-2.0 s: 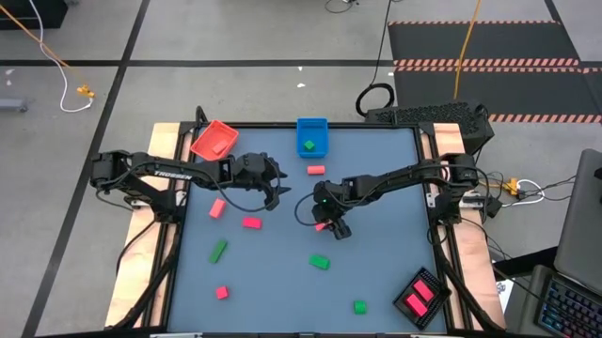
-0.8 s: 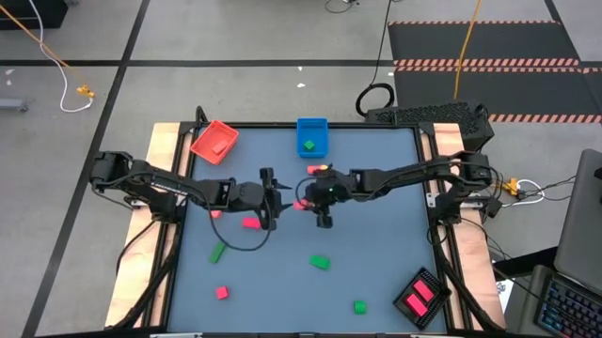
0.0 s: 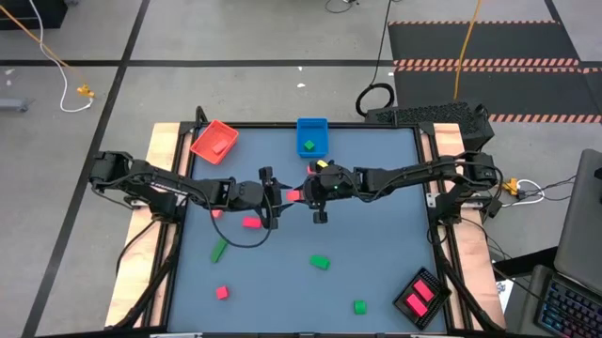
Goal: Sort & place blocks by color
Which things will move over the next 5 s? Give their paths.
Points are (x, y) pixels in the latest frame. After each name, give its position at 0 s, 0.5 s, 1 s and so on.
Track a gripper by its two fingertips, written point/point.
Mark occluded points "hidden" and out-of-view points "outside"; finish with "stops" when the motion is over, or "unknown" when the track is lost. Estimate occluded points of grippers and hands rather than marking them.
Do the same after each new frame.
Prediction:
pink cylinder block: (294, 195) (294, 196) (280, 187) (261, 156) (222, 131) hidden hidden (220, 139) stops
robot's left gripper: (292, 188)/(294, 203) (292, 192)/(293, 200) (279, 183)/(281, 190) (257, 154)/(262, 160) (222, 135)/(228, 138) (210, 133)/(226, 140) (218, 159)/(233, 168) (213, 190)/(227, 197) (212, 201)/(229, 209) (211, 200)/(224, 206) (213, 206)/(226, 212)
robot's right gripper: (294, 200)/(294, 192) (294, 200)/(294, 192) (299, 190)/(302, 175) (296, 189)/(301, 175) (296, 199)/(299, 185) (299, 201)/(302, 187) (300, 198)/(301, 184) (302, 186)/(303, 172) (302, 178)/(305, 164) stops

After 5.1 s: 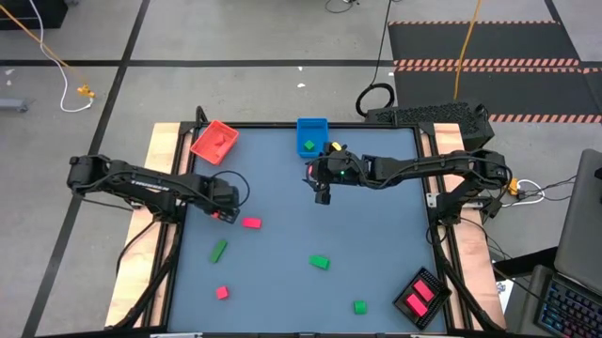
pink cylinder block: (217, 209) (221, 200) hidden hidden (222, 135) (219, 140) (215, 146) stops
red rectangular block: (251, 223) (251, 223) (251, 223) (251, 223) (251, 223) (251, 223) (251, 223) hidden hidden hidden (285, 207)
robot's left gripper: (215, 206)/(225, 212) (225, 198)/(231, 201) (215, 148)/(223, 152) (207, 136)/(220, 140) (219, 145)/(235, 153) (248, 187)/(252, 200) (253, 207)/(254, 222) (251, 213)/(251, 229) (252, 214)/(252, 228) (260, 218)/(260, 225) (279, 214)/(278, 221)
robot's right gripper: (303, 179)/(305, 164) (304, 178)/(307, 164) (304, 177)/(308, 164) (311, 184)/(316, 171) (313, 188)/(317, 175) (319, 188)/(323, 176) (319, 182)/(324, 169) (322, 196)/(326, 181) (330, 212)/(332, 196) (350, 222)/(352, 208) (335, 221)/(335, 207)

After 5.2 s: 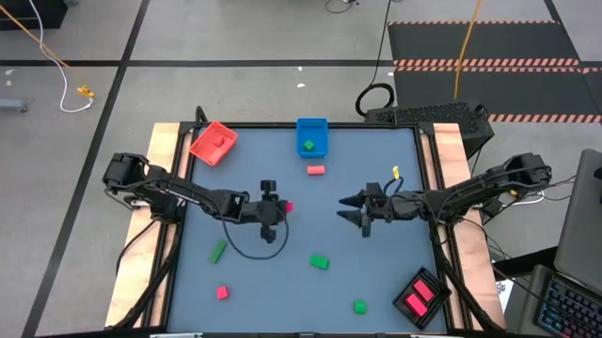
red rectangular block: (285, 207) (301, 200) (296, 198) (296, 199) (296, 199) (317, 215) (351, 245) (391, 271) (431, 297) (434, 291) (432, 291)
robot's left gripper: (287, 203)/(287, 210) (304, 196)/(305, 204) (299, 194)/(300, 202) (299, 197)/(299, 205) (299, 200)/(299, 212) (292, 187)/(297, 207) (293, 179)/(300, 194) (297, 176)/(303, 189) stops
robot's right gripper: (337, 211)/(339, 201) (325, 204)/(328, 195) (303, 204)/(308, 195) (293, 201)/(299, 193) (297, 198)/(298, 196) (306, 217)/(306, 215) (353, 245)/(353, 243) (395, 284)/(395, 282) (429, 295)/(431, 293) (436, 288)/(439, 285) (428, 287)/(435, 280)

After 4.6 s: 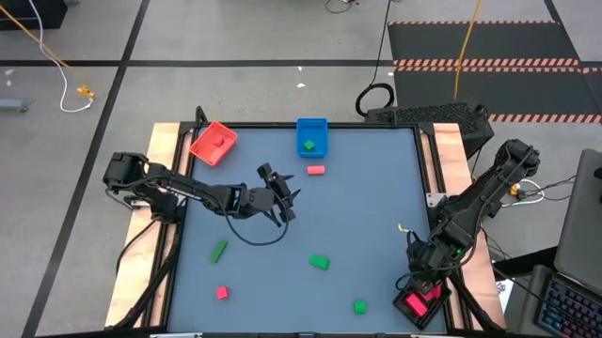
red rectangular block: (435, 290) (431, 291) (430, 292) hidden hidden hidden (420, 290) stops
robot's left gripper: (295, 176)/(301, 189) (295, 176)/(301, 189) (295, 176)/(301, 189) (294, 176)/(300, 189) (294, 176)/(300, 189) (294, 176)/(300, 189) (295, 179)/(301, 191) (304, 198)/(307, 212) (305, 242)/(300, 257) (313, 249)/(309, 263) (320, 253)/(315, 267)
robot's right gripper: (435, 288)/(439, 285) (424, 285)/(431, 278) (438, 293)/(445, 285) (431, 302)/(438, 295) (432, 304)/(439, 297) (429, 308)/(435, 302) (416, 305)/(421, 299) (372, 262)/(373, 254) (346, 239)/(347, 228) (340, 231)/(342, 220) (338, 224)/(340, 214)

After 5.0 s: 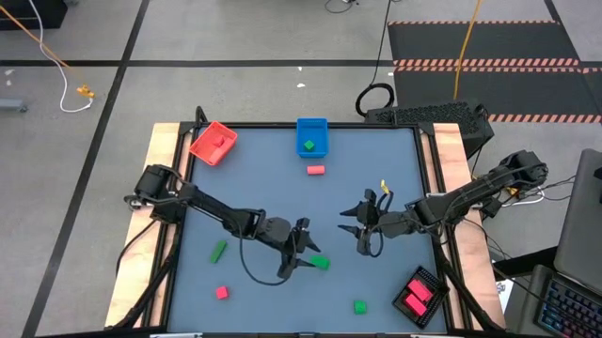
green rectangular block: (320, 262) (320, 262) (320, 262) (320, 262) (320, 261) (320, 254) (319, 201) (316, 160) (315, 145) (313, 129) hidden
robot's left gripper: (320, 253)/(315, 267) (320, 250)/(314, 264) (317, 255)/(311, 268) (316, 253)/(311, 266) (324, 258)/(319, 270) (325, 253)/(323, 261) (325, 197)/(326, 204) (309, 143)/(312, 150) (314, 124)/(317, 130) (312, 125)/(315, 131) (308, 127)/(315, 139)
robot's right gripper: (338, 224)/(340, 214) (337, 221)/(339, 211) (337, 221)/(339, 211) (336, 216)/(339, 206) (336, 220)/(338, 210) (342, 222)/(344, 212) (355, 198)/(358, 188) (351, 196)/(354, 185) (346, 187)/(350, 176) stops

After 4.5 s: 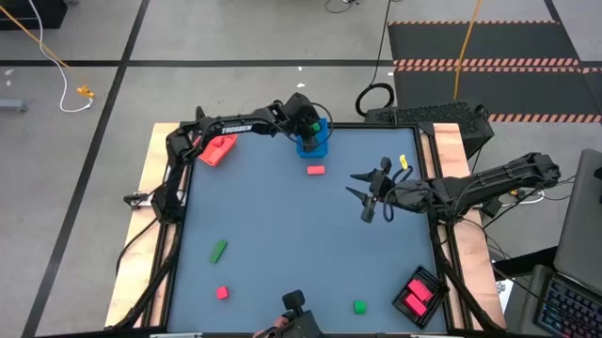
pink cylinder block: (316, 170) (316, 170) (316, 170) (316, 170) (317, 169) (317, 169) (320, 178) (332, 190) (352, 204) (369, 214) hidden
robot's left gripper: (312, 125)/(315, 131) (308, 127)/(315, 139) (305, 134)/(311, 148) (312, 157)/(316, 170) (314, 159)/(318, 171) (315, 164)/(319, 176) (313, 168)/(316, 180) (318, 185)/(320, 198) (321, 190)/(325, 201) (312, 171)/(316, 183) (306, 174)/(310, 186)
robot's right gripper: (347, 187)/(351, 177) (347, 187)/(351, 177) (347, 187)/(351, 177) (344, 189)/(348, 178) (343, 187)/(347, 176) (343, 187)/(347, 177) (343, 188)/(347, 177) (343, 188)/(347, 177) (356, 202)/(359, 192) (382, 222)/(385, 214) (393, 239)/(391, 228)

